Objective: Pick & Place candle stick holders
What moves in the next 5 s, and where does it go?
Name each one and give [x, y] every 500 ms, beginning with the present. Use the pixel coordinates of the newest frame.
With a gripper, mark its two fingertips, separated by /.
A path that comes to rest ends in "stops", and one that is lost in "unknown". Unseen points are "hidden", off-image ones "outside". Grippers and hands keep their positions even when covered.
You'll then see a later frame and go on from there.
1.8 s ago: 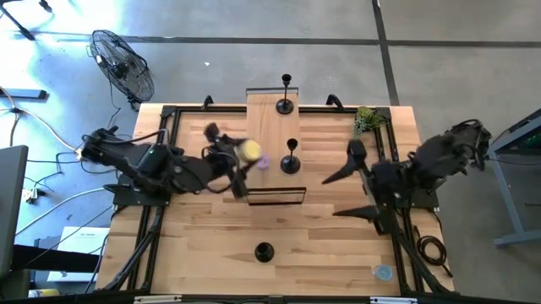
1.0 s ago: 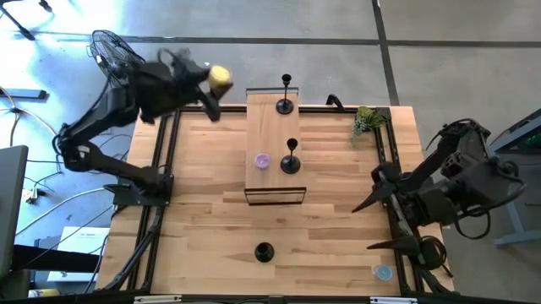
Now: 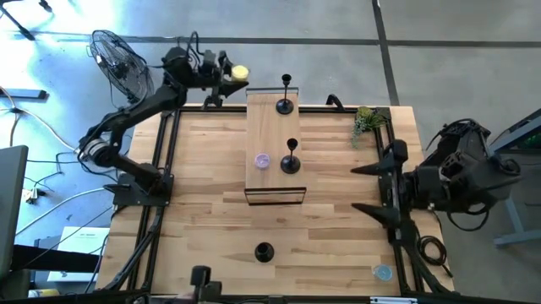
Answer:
small yellow candle: [239, 73] [252, 86] [255, 92] [259, 95] [260, 97] [262, 98] [262, 103] [262, 108] [260, 111] stops
robot's left gripper: [250, 71]/[248, 82] [260, 85]/[258, 94] [263, 91]/[262, 100] [267, 96]/[265, 105] [269, 100]/[267, 108] [267, 93]/[266, 102] [270, 102]/[269, 111] [267, 109]/[267, 118] [266, 111]/[266, 119] [266, 111]/[265, 122] [267, 104]/[268, 115]
robot's right gripper: [352, 201]/[351, 170] [339, 168]/[345, 140] [341, 143]/[349, 117] [339, 135]/[347, 112] [337, 140]/[344, 117] [335, 145]/[342, 122] [335, 148]/[341, 124] [337, 148]/[343, 124] [334, 145]/[338, 121] [334, 146]/[338, 122] [333, 151]/[336, 127]

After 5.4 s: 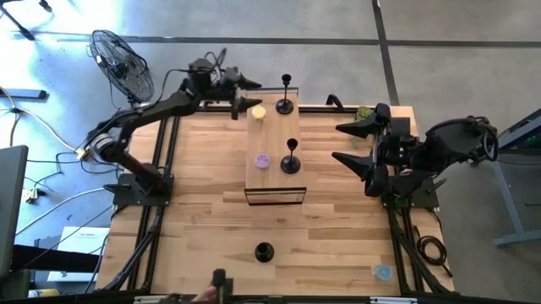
robot's left gripper: [261, 87]/[262, 101] [240, 88]/[235, 103] [224, 127]/[218, 145] [238, 188]/[238, 211] [249, 236]/[249, 258] [256, 244]/[258, 262] [260, 240]/[263, 256] [262, 241]/[264, 258] [266, 238]/[269, 254] [269, 239]/[271, 255] [270, 242]/[271, 248]
robot's right gripper: [333, 153]/[336, 128] [331, 157]/[335, 131] [331, 174]/[332, 147] [347, 205]/[341, 177] [359, 223]/[349, 194] [359, 241]/[347, 212] stops

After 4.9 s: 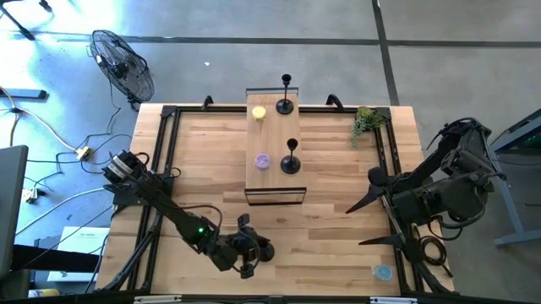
black candlestick holder: [265, 252] [270, 255] [277, 237] [284, 219] [290, 211] [297, 205] [299, 201] [298, 199] [319, 191] [340, 184] [360, 176]
robot's left gripper: [270, 241]/[271, 248] [276, 247]/[277, 253] [273, 226]/[273, 233] [283, 214]/[284, 223] [299, 191]/[301, 200] [303, 193]/[303, 202] [302, 193]/[303, 202] [302, 194]/[302, 203] [305, 187]/[304, 216] [293, 190]/[288, 226] [267, 184]/[262, 217]
robot's right gripper: [360, 243]/[347, 214] [359, 242]/[346, 212] [352, 232]/[344, 205] [328, 241]/[328, 214] [298, 215]/[303, 187] [289, 208]/[294, 182] [288, 198]/[290, 186] [289, 195]/[289, 194] [289, 194]/[289, 193] [309, 184]/[309, 184] [353, 167]/[353, 166]

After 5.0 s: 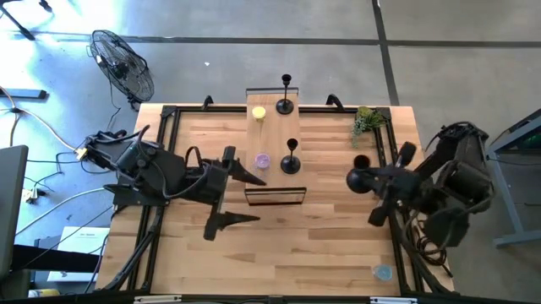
black candlestick holder: [360, 176] [372, 159] [379, 143] [372, 148] [351, 158] [331, 135] [306, 121] [294, 124] [292, 128] [292, 126] [284, 122]
robot's left gripper: [267, 184]/[262, 217] [252, 190]/[246, 219] [248, 163]/[249, 193] [248, 125]/[255, 153] [262, 104]/[266, 131] [260, 115]/[262, 140] [259, 118]/[261, 143] [257, 124]/[258, 148] stops
robot's right gripper: [353, 167]/[353, 166] [372, 152]/[372, 151] [376, 134]/[376, 133] [376, 130]/[376, 130] [350, 150]/[350, 150] [330, 127]/[330, 127] [302, 111]/[302, 111] [287, 117]/[287, 116] [285, 123]/[285, 122] [285, 120]/[285, 119] [278, 117]/[278, 117]

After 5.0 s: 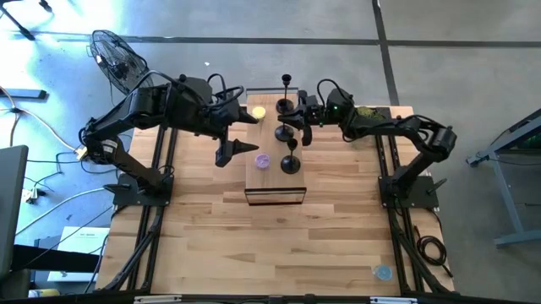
robot's left gripper: [258, 123]/[259, 147] [257, 124]/[258, 147] [257, 124]/[258, 147] [257, 124]/[258, 148] [257, 124]/[258, 148] [257, 126]/[258, 149] [256, 128]/[256, 152] [255, 136]/[254, 160] [255, 145]/[251, 170] [259, 144]/[256, 169] [262, 172]/[252, 196]
robot's right gripper: [278, 117]/[278, 117] [278, 122]/[278, 122] [278, 125]/[278, 122] [280, 124]/[280, 119] [280, 126]/[280, 116] [281, 125]/[279, 115] [280, 118]/[277, 107] [292, 108]/[289, 94] [339, 129]/[337, 114] [383, 158]/[374, 144] [407, 177]/[389, 164]

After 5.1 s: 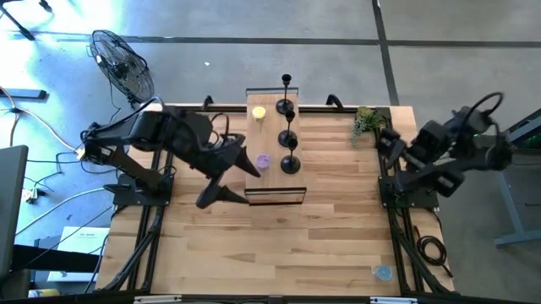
robot's left gripper: [260, 177]/[250, 202] [255, 192]/[242, 219] [262, 197]/[250, 223] [272, 206]/[260, 231] [278, 201]/[267, 227] [281, 211]/[271, 237] [281, 211]/[272, 236] [280, 211]/[272, 237] [278, 211]/[270, 237] [275, 211]/[267, 236] [278, 204]/[270, 230]
robot's right gripper: [402, 185]/[384, 172] [344, 204]/[337, 193] [338, 240]/[337, 231] [334, 254]/[333, 243] [342, 260]/[337, 246] [358, 280]/[344, 260] [358, 279]/[342, 256] [367, 290]/[342, 256] [361, 266]/[343, 231] [370, 258]/[358, 226] [373, 266]/[384, 242]

